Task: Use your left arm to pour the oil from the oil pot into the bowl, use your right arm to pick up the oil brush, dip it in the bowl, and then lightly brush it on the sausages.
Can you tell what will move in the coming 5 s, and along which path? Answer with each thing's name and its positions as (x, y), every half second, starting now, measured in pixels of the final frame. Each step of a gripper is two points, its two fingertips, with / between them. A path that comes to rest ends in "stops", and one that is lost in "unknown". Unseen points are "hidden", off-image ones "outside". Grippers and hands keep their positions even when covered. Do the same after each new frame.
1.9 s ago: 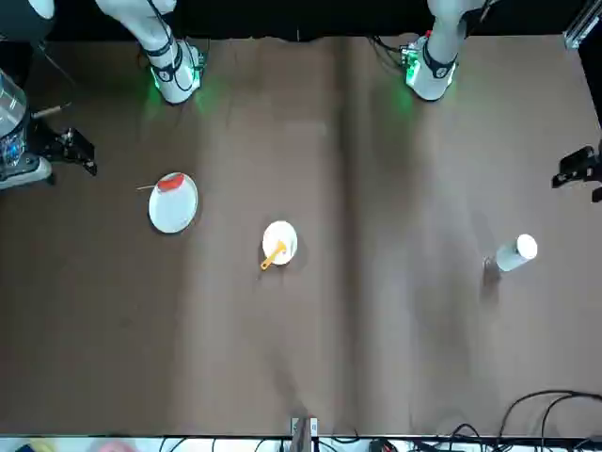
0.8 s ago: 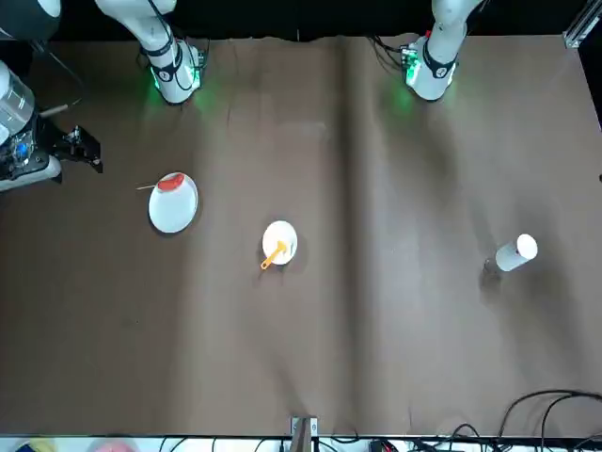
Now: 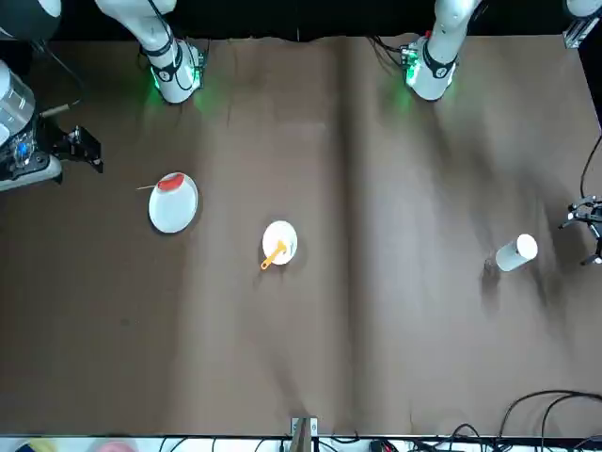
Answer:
white oil bottle: (512, 254) (512, 254) (512, 254) (510, 255) (511, 254) (512, 254) (512, 254) (512, 254) (513, 257) (514, 265) (510, 269)
right gripper: (560, 227)/(580, 264) (548, 232)/(567, 268) (536, 238)/(552, 277) (522, 239)/(539, 280) (522, 237)/(539, 279) (518, 234)/(535, 275) (509, 238)/(524, 274) (502, 242)/(518, 278) (497, 248)/(511, 282) (496, 256)/(509, 284) (492, 260)/(505, 286)

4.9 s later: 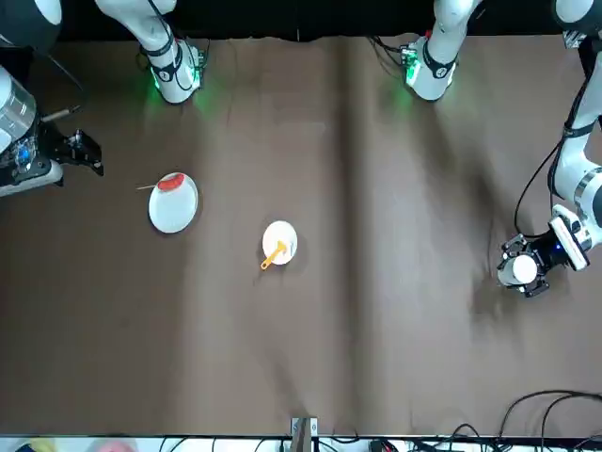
white oil bottle: (516, 270) (493, 267) (454, 261) (405, 251) (369, 240) (338, 228) (316, 219) (308, 221) (306, 226) (315, 234) (354, 251)
left gripper: (103, 176)/(101, 173) (107, 174)/(104, 171) (108, 173)/(105, 170) (109, 173)/(106, 170) (109, 173)/(106, 170) (110, 173)/(107, 170) (111, 174)/(108, 171) (112, 174)/(109, 171) (114, 174)/(112, 171) (111, 177)/(108, 175) (135, 180)/(132, 178)
right gripper: (498, 261)/(510, 286) (478, 257)/(492, 285) (443, 248)/(456, 278) (397, 236)/(409, 266) (359, 227)/(374, 255) (324, 220)/(343, 243) (301, 223)/(323, 238) (291, 232)/(314, 243) (286, 238)/(309, 250) (298, 246)/(321, 258) (343, 252)/(363, 272)

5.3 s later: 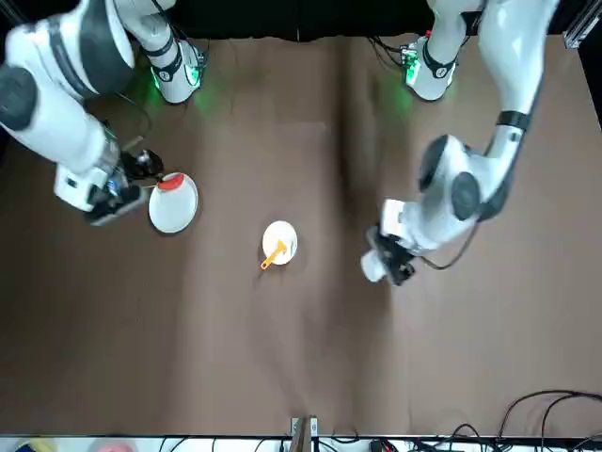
white oil bottle: (384, 260) (435, 270) (476, 277) (494, 268) (509, 254) (513, 249) (513, 247) (511, 242) stops
left gripper: (164, 180)/(160, 179) (213, 189)/(210, 189) (269, 220)/(266, 224) (265, 241)/(265, 248) (260, 250)/(264, 260) (262, 256)/(269, 266) stops
right gripper: (375, 250)/(393, 279) (429, 255)/(446, 288) (469, 261)/(483, 294) (484, 254)/(496, 284) (496, 243)/(503, 270) (499, 240)/(506, 265) (499, 237)/(506, 264) (496, 234)/(505, 260) (495, 231)/(505, 259) (495, 229)/(506, 260) (501, 225)/(513, 261)

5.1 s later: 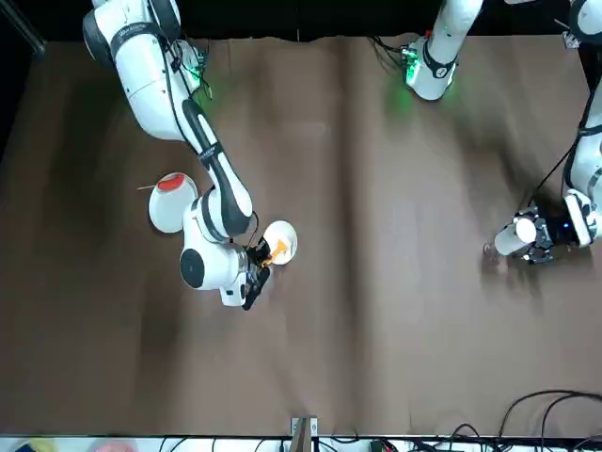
orange oil brush: (276, 252) (276, 252) (276, 252) (275, 256) (262, 248) (249, 239) (201, 219) (164, 205) (166, 189) (165, 191) (158, 201)
left gripper: (265, 256)/(272, 263) (266, 257)/(271, 262) (267, 257)/(270, 261) (267, 259)/(270, 263) (254, 251)/(257, 255) (241, 242)/(244, 246) (189, 223)/(192, 227) (155, 210)/(157, 213) (158, 196)/(162, 199) (157, 198)/(161, 201) (150, 208)/(154, 211)
right gripper: (503, 224)/(516, 261) (522, 216)/(534, 256) (563, 206)/(576, 250) (512, 229)/(519, 273) (467, 233)/(477, 270) (423, 235)/(436, 265) (423, 209)/(433, 224) (444, 202)/(447, 208) (477, 204)/(479, 208) (502, 195)/(504, 199) (516, 179)/(518, 184)

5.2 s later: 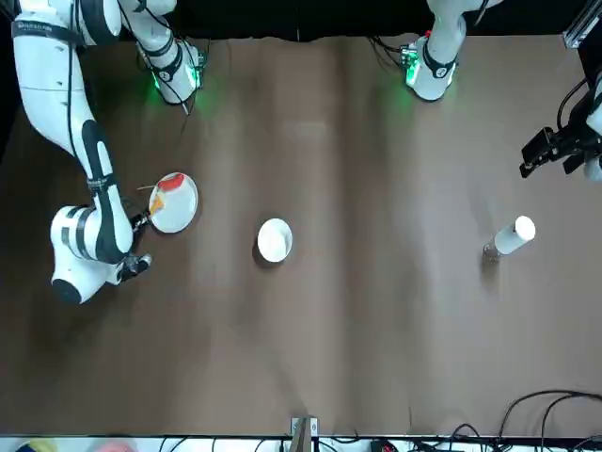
left gripper: (148, 212)/(151, 215) (149, 211)/(152, 213) (156, 205)/(160, 207) (165, 199)/(168, 200) (160, 200)/(164, 201) (152, 206)/(155, 207) (156, 204)/(160, 206) (169, 197)/(173, 198) (178, 192)/(181, 193) (170, 196)/(174, 197) (160, 201)/(164, 202)

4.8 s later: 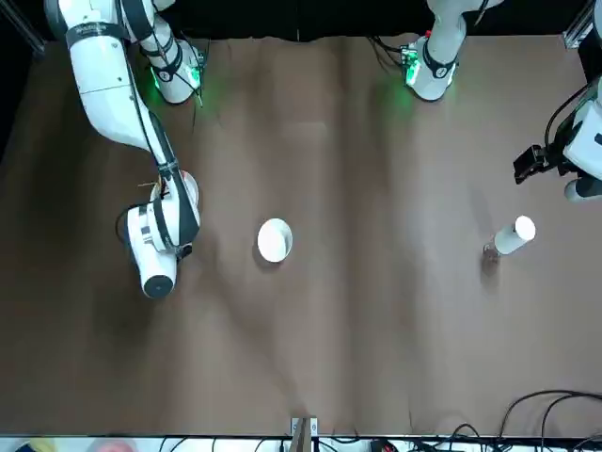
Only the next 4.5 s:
orange oil brush: hidden hidden hidden hidden hidden hidden (225, 202) (244, 215) (254, 237) (262, 248)
left gripper: (162, 200)/(166, 201) (157, 203)/(161, 204) (165, 199)/(169, 200) (175, 194)/(178, 194) (185, 193)/(189, 194) (201, 197)/(205, 199) (219, 206)/(222, 208) (235, 219)/(237, 223) (243, 239)/(244, 244) (252, 248)/(252, 253)

